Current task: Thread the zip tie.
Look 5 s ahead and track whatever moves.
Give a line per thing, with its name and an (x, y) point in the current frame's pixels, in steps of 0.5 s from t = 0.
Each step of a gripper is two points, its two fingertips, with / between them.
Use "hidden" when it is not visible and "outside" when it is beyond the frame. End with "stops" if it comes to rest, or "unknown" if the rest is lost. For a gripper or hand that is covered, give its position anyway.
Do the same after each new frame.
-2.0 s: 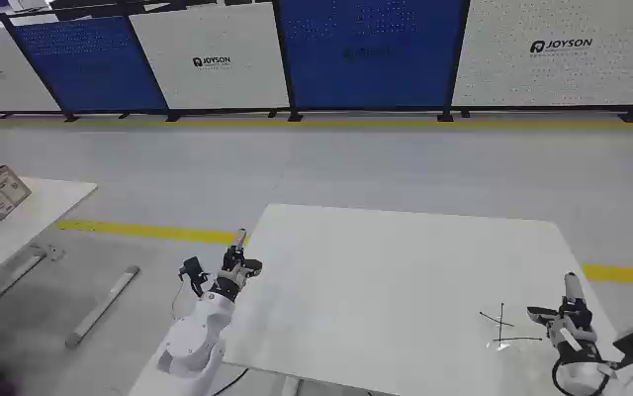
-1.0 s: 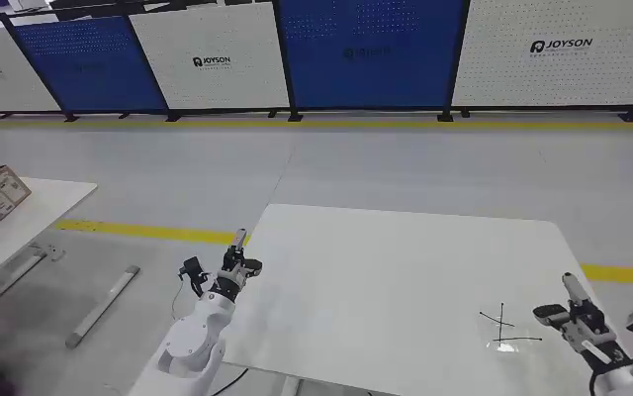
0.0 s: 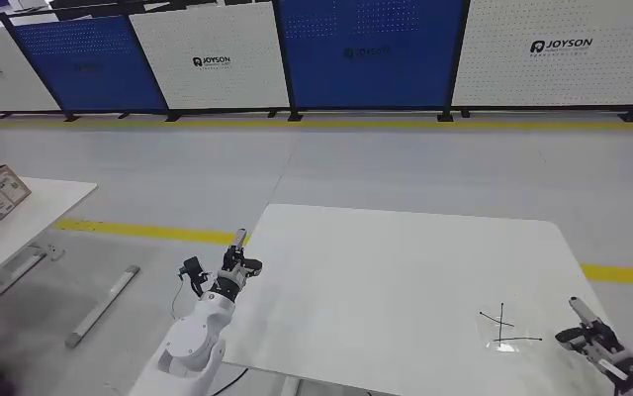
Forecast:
black zip tie: (518, 339) (518, 339) (518, 339) (518, 339) (518, 339) (518, 339) (518, 339) (525, 333) (530, 328) stops
robot's right gripper: (573, 299)/(562, 331) (574, 298)/(562, 331) (582, 311)/(571, 337) (560, 321)/(554, 344) (548, 318)/(549, 343) (539, 326)/(541, 340) (536, 329)/(538, 338) (539, 331)/(539, 331) (553, 326)/(552, 326) stops

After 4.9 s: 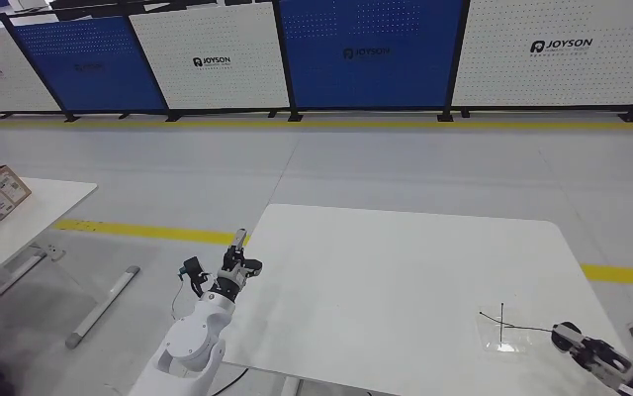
black zip tie: (531, 328) (517, 321) (517, 321) (470, 303) (460, 299) (447, 296) (447, 296) (447, 296) (436, 289) (430, 289) (408, 284)
robot's left gripper: (254, 260)/(242, 227) (254, 260)/(242, 227) (254, 260)/(242, 227) (254, 260)/(242, 227) (254, 260)/(242, 227) (254, 260)/(242, 227) (293, 272)/(286, 240) (316, 289)/(315, 255) (341, 325)/(343, 295) (339, 320)/(341, 290) (339, 320)/(341, 290)
robot's right gripper: (553, 326)/(552, 326) (540, 319)/(540, 319) (541, 319)/(540, 319) (489, 298)/(489, 298) (479, 297)/(479, 297) (465, 293)/(465, 293) (465, 293)/(465, 293) (465, 293)/(465, 293) (458, 287)/(458, 287) (446, 285)/(446, 285) (420, 280)/(420, 280)

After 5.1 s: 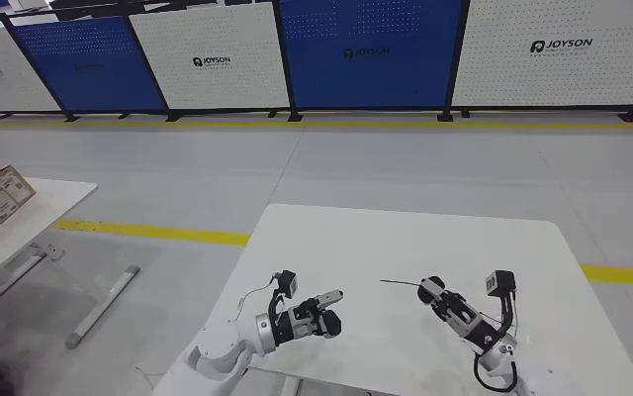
black zip tie: (404, 283) (386, 290) (375, 295) (365, 300) (365, 300) (365, 299) (366, 298) (366, 298) (366, 298) (366, 298) (360, 296)
robot's left gripper: (339, 320)/(341, 290) (358, 322)/(357, 288) (360, 326)/(360, 290) (365, 313)/(362, 278) (366, 307)/(358, 273) (366, 306)/(364, 280) (374, 296)/(374, 291) (376, 298)/(376, 294) (377, 297)/(377, 297) (374, 301)/(374, 287) (375, 292)/(375, 292)
robot's right gripper: (420, 280)/(420, 280) (398, 290)/(398, 290) (393, 292)/(393, 292) (382, 296)/(382, 296) stops

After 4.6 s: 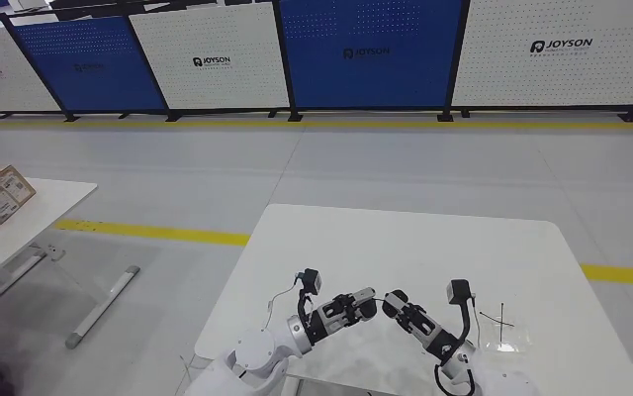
black zip tie: (366, 298) (358, 295) (351, 293) (352, 283) (357, 273) (360, 271) (363, 282) (366, 294) (364, 298) (355, 290) (346, 281)
robot's left gripper: (374, 299)/(374, 287) (375, 293)/(375, 293) (360, 286)/(360, 285) (356, 288)/(356, 288) (369, 263)/(369, 263) (366, 260)/(366, 260) (362, 266)/(362, 266) (376, 279)/(375, 278) (375, 296)/(375, 295) (356, 294)/(356, 294) (353, 281)/(353, 280)
robot's right gripper: (384, 295)/(384, 295) (384, 295)/(384, 295) (414, 282)/(406, 295) (427, 283)/(413, 300) stops

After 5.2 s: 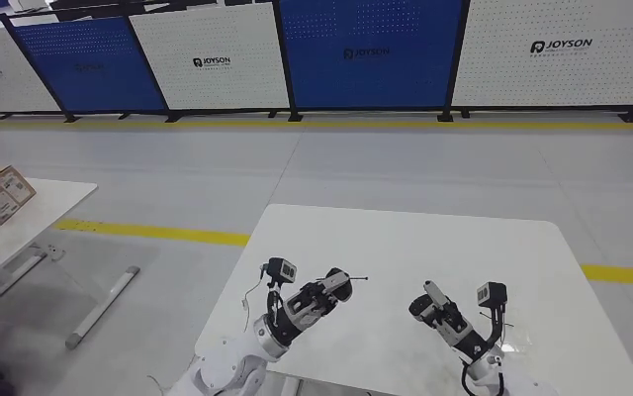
black zip tie: (342, 278) (351, 292) (359, 306) (362, 318) (365, 322) (371, 316) stops
robot's left gripper: (349, 271)/(348, 271) (344, 274)/(343, 274) (365, 302)/(365, 302) (370, 306)/(370, 306) (371, 320)/(371, 320) (380, 311)/(380, 311) stops
robot's right gripper: (427, 283)/(413, 300) (427, 283)/(413, 300) (427, 283)/(413, 300) (427, 283)/(413, 300) (427, 283)/(413, 300) (427, 283)/(413, 300) (428, 282)/(414, 299) (446, 279)/(457, 294) (446, 279)/(457, 294) (448, 277)/(486, 289) (448, 277)/(486, 289)

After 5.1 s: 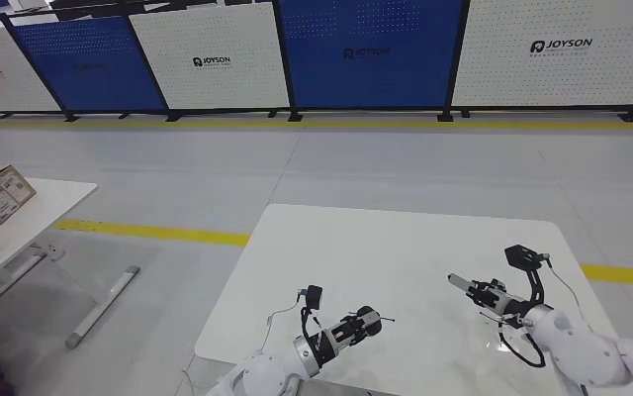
black zip tie: (372, 316) (372, 316) (372, 316) (372, 316) (370, 310) (368, 302) stops
robot's left gripper: (380, 311)/(380, 311) (380, 311)/(380, 311) (380, 311)/(380, 311) (380, 311)/(380, 311) (380, 311)/(380, 311) (377, 298)/(377, 298) stops
robot's right gripper: (448, 277)/(486, 289) (453, 276)/(505, 288) (450, 275)/(502, 286) (451, 275)/(503, 287) (458, 283)/(507, 296) (458, 283)/(507, 296) (474, 292)/(522, 299) (472, 297)/(522, 301) (476, 306)/(531, 311) (476, 321)/(529, 319) (478, 318)/(532, 317)

